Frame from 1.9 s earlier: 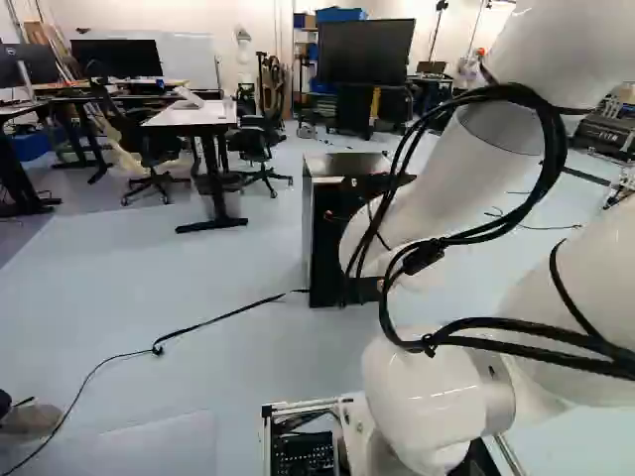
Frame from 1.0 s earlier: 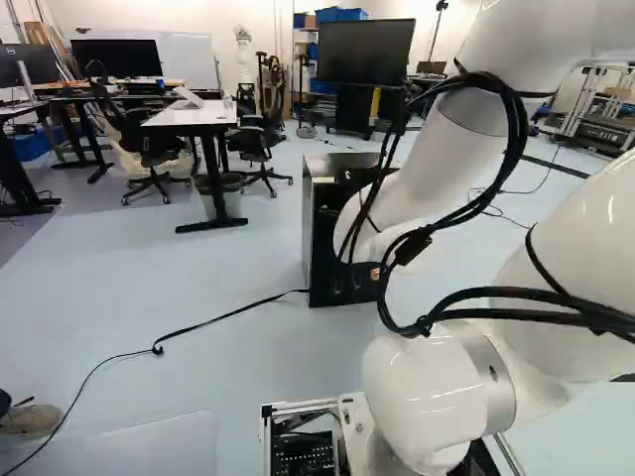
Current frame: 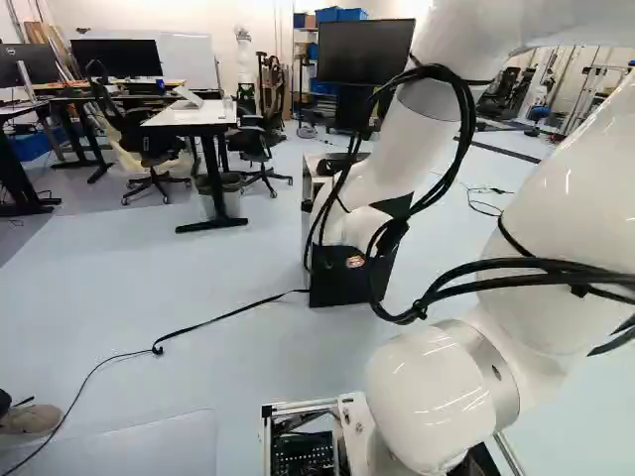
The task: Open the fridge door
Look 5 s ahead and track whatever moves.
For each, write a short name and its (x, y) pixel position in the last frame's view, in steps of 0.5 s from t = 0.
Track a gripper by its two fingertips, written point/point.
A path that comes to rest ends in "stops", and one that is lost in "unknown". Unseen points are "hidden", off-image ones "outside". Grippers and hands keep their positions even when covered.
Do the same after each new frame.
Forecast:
robot gripper: (316, 196)/(364, 206) (312, 194)/(357, 206) (309, 192)/(349, 207) (306, 190)/(341, 208) (304, 189)/(335, 209) (303, 187)/(329, 209) (303, 183)/(327, 207) (305, 180)/(327, 204) (306, 177)/(327, 201) (312, 175)/(332, 199) (318, 174)/(338, 197)

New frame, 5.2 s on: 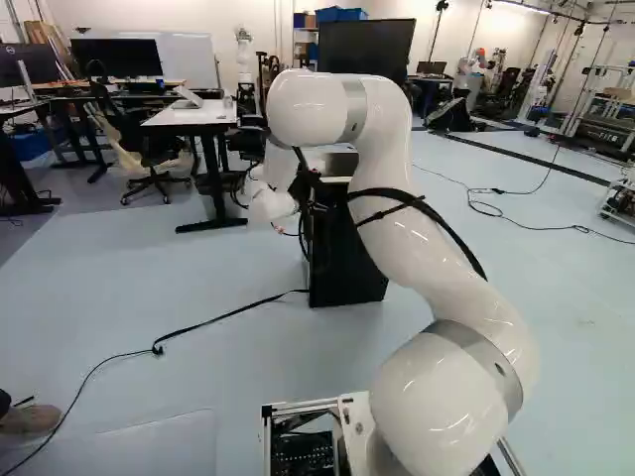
black mini fridge door: (355, 241) (355, 241) (355, 241) (355, 241) (357, 244) (362, 254) (365, 260) (367, 261) (371, 264) (379, 269) (388, 271)
robot gripper: (319, 174)/(338, 197) (323, 179)/(334, 192) (326, 183)/(332, 190) (327, 183)/(332, 189) (332, 187)/(337, 193) (340, 197)/(347, 206) (349, 205)/(363, 222) (362, 207)/(381, 232) (378, 212)/(400, 240) (397, 218)/(419, 249) (417, 224)/(436, 258)

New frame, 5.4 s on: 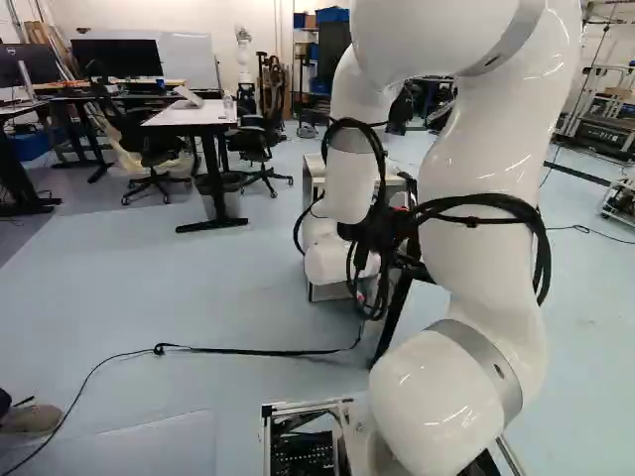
black mini fridge door: (396, 273) (405, 273) (405, 273) (406, 273) (409, 273) (422, 273) (429, 272) stops
knotted black cord: (160, 349) (168, 351) (171, 352) (171, 352) (171, 352) (182, 357) (192, 364) stops
robot gripper: (433, 229)/(449, 265) (443, 228)/(461, 264) (438, 230)/(454, 266) (435, 217)/(451, 251) (440, 205)/(456, 237) (452, 198)/(467, 228) (464, 193)/(478, 222) (475, 190)/(489, 218) (480, 185)/(493, 212) (475, 182)/(490, 210) (464, 185)/(480, 215)

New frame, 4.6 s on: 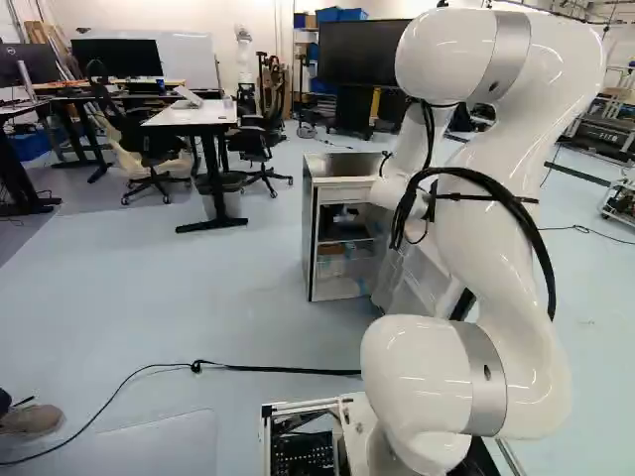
robot gripper: (474, 181)/(489, 210) (461, 186)/(477, 216) (449, 195)/(463, 227) (439, 202)/(453, 236) (432, 203)/(445, 239) (426, 199)/(443, 235) (414, 194)/(439, 229) (394, 192)/(431, 221) (371, 194)/(416, 213) (351, 198)/(401, 208) (343, 203)/(395, 209)

